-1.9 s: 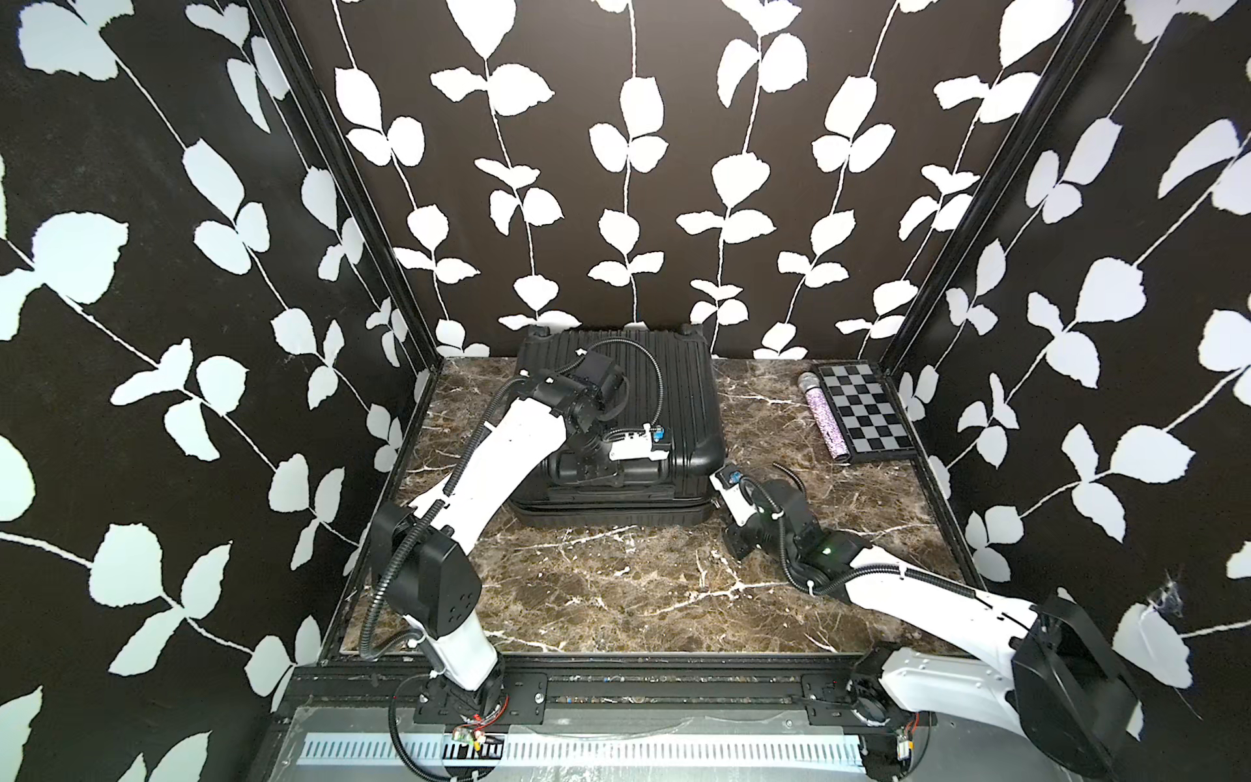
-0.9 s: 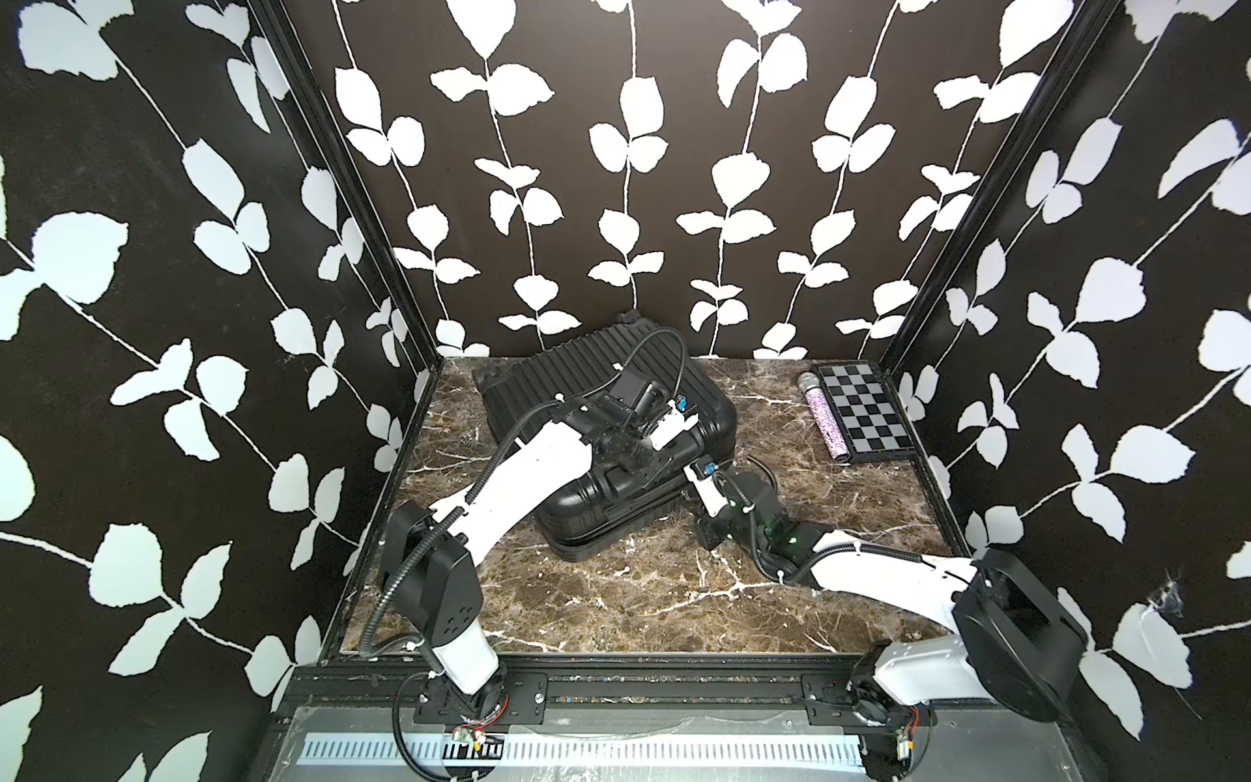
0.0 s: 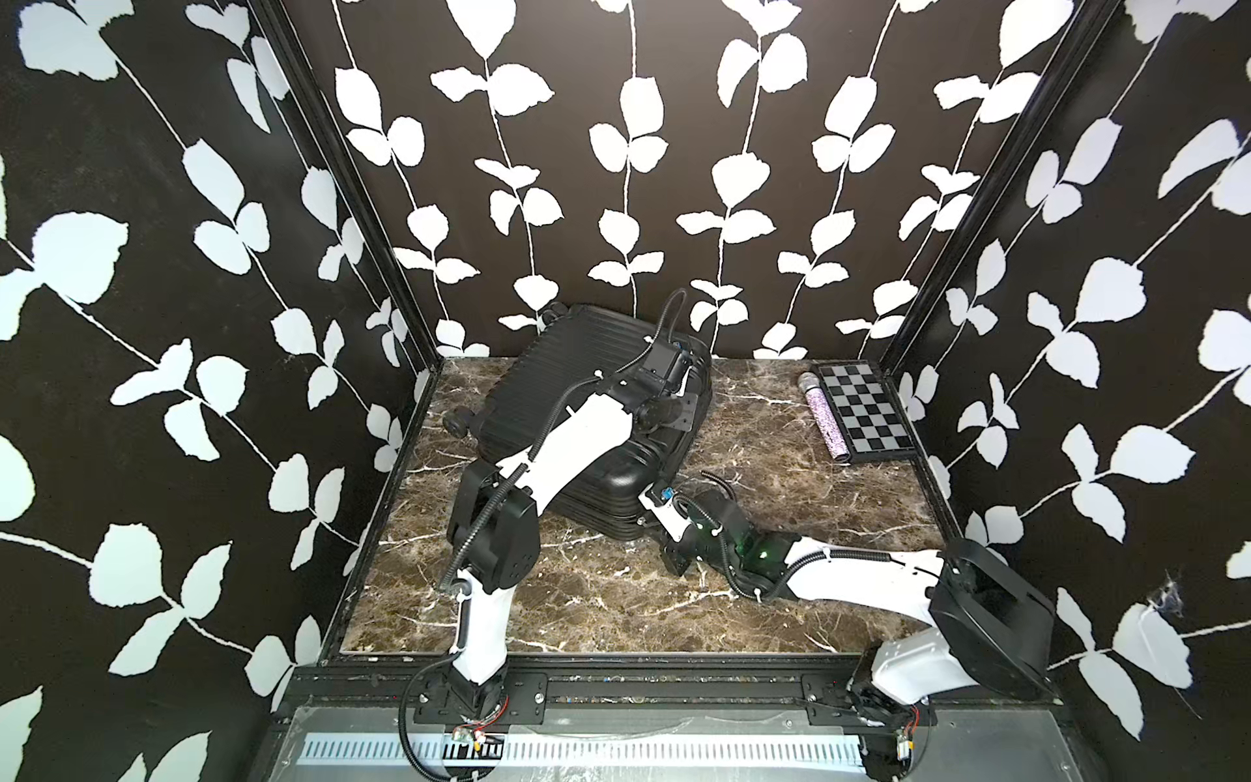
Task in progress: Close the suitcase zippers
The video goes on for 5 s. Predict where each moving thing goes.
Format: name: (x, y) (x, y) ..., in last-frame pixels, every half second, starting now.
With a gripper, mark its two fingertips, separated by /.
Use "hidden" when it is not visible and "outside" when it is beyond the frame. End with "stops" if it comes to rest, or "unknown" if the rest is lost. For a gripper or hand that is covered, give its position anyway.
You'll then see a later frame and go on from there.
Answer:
black ribbed hard-shell suitcase: (592, 418) (584, 414) (581, 413) (583, 413) (585, 413) (588, 413) (592, 413) (596, 413) (600, 413) (615, 413) (627, 414)
left gripper: (694, 416)/(694, 403) (684, 414)/(686, 401) (683, 416)/(684, 402) (625, 421)/(624, 408) (554, 427)/(548, 414) (483, 433)/(472, 421) (488, 441)/(477, 426) (511, 449)/(503, 431) (534, 457)/(528, 436) (561, 472)/(556, 450) (587, 481)/(583, 459)
right gripper: (643, 524)/(647, 520) (631, 522)/(635, 518) (626, 519)/(630, 515) (632, 516)/(636, 512) (641, 513)/(645, 509) (649, 511)/(653, 507) (658, 507)/(662, 504) (667, 504)/(671, 500) (676, 500)/(680, 497) (706, 484)/(710, 481) (729, 474)/(733, 470)

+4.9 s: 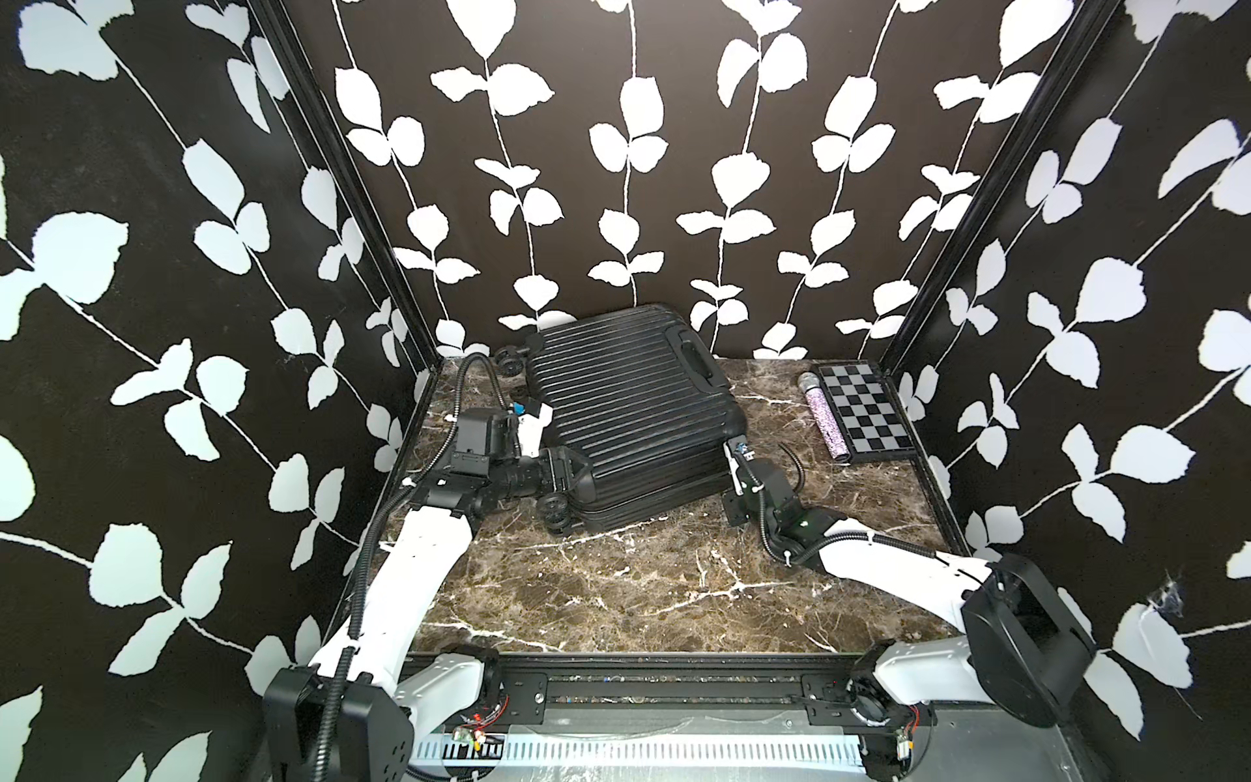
left gripper: (584, 481)/(581, 459) (596, 479)/(592, 457) (595, 485)/(596, 462) (582, 515)/(590, 498) (580, 525)/(590, 509) (586, 528)/(596, 513) (592, 532)/(602, 516) (601, 537)/(611, 521) (613, 546)/(625, 528) stops

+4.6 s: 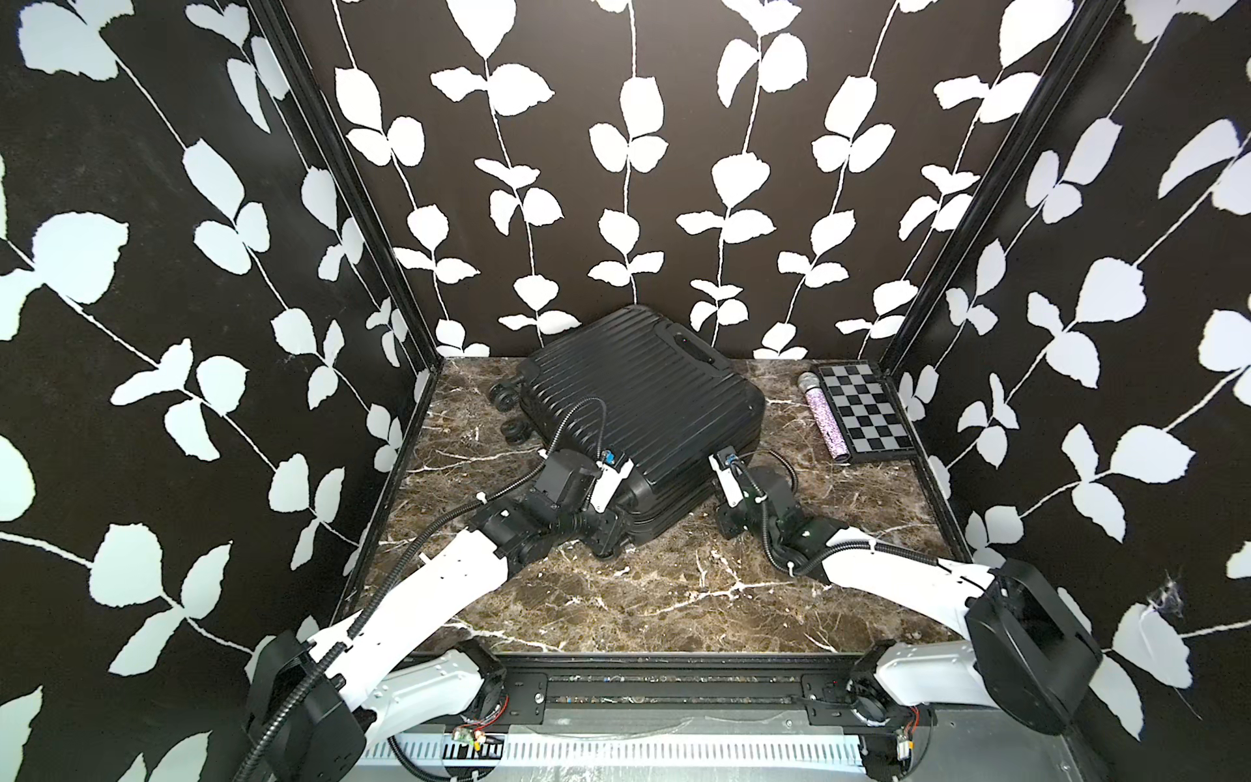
black ribbed hard-shell suitcase: (635, 416) (633, 416) (631, 416) (631, 416) (631, 414) (630, 413) (628, 410) (617, 407) (608, 404) stops
left gripper: (618, 545)/(629, 528) (615, 548)/(627, 530) (614, 549)/(625, 532) (614, 548)/(626, 530) (616, 545)/(628, 528) (616, 544)/(628, 526) (623, 539)/(632, 522) (632, 534)/(637, 516) (643, 525)/(645, 507) (657, 516)/(655, 500) (670, 509)/(666, 493)
right gripper: (710, 485)/(713, 481) (707, 487)/(711, 483) (705, 487)/(709, 484) (708, 482)/(712, 478) (715, 475)/(719, 471) (706, 475)/(710, 471) (681, 497)/(685, 493) (671, 507)/(675, 503) stops

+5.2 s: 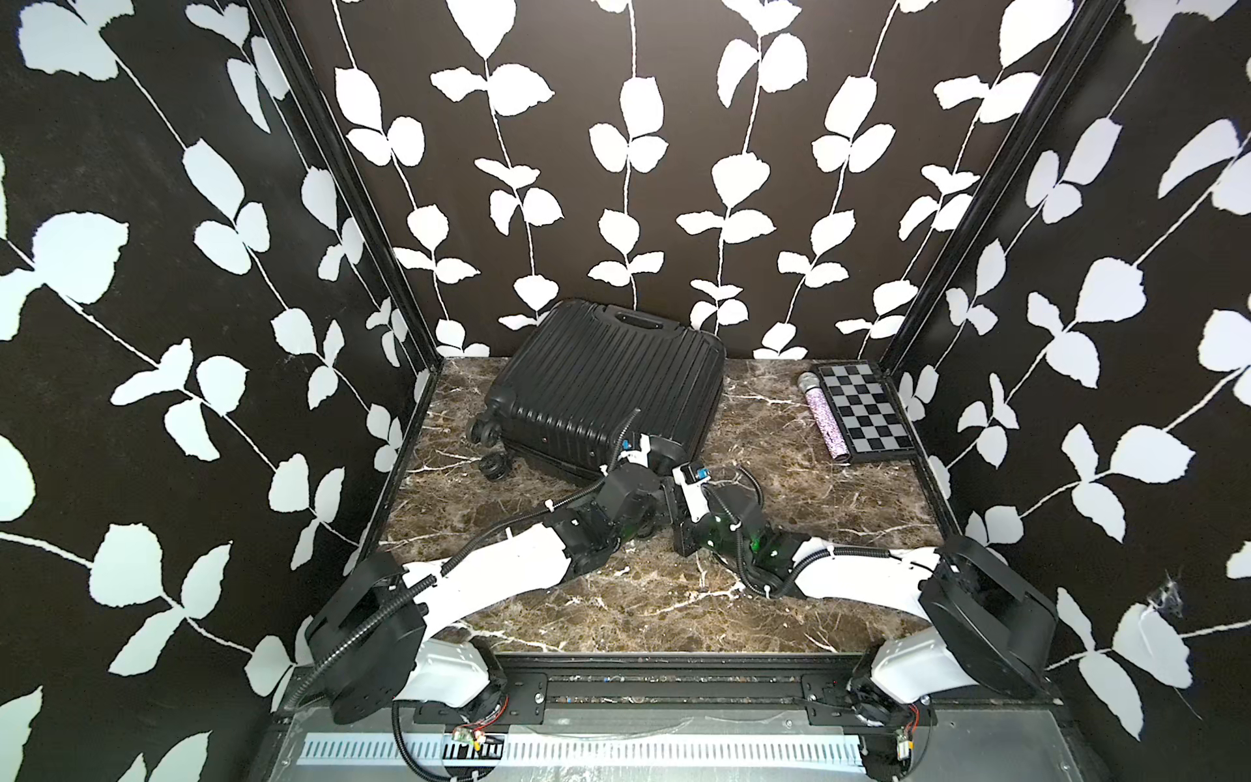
left gripper: (674, 506)/(670, 491) (684, 502)/(680, 487) (684, 500)/(680, 485) (682, 497)/(678, 481) (680, 495)/(676, 479) (678, 495)/(674, 479) (667, 496)/(663, 480) (631, 494)/(623, 481) (573, 482)/(558, 475) (518, 479)/(502, 477) (503, 483)/(488, 482)
right gripper: (663, 502)/(667, 499) (663, 500)/(667, 497) (661, 500)/(665, 497) (655, 498)/(659, 494) (651, 497)/(655, 493) (650, 499)/(654, 495) (648, 508)/(654, 503) (672, 509)/(681, 504) (731, 496)/(743, 492) (808, 484)/(821, 482) (837, 488)/(851, 488)

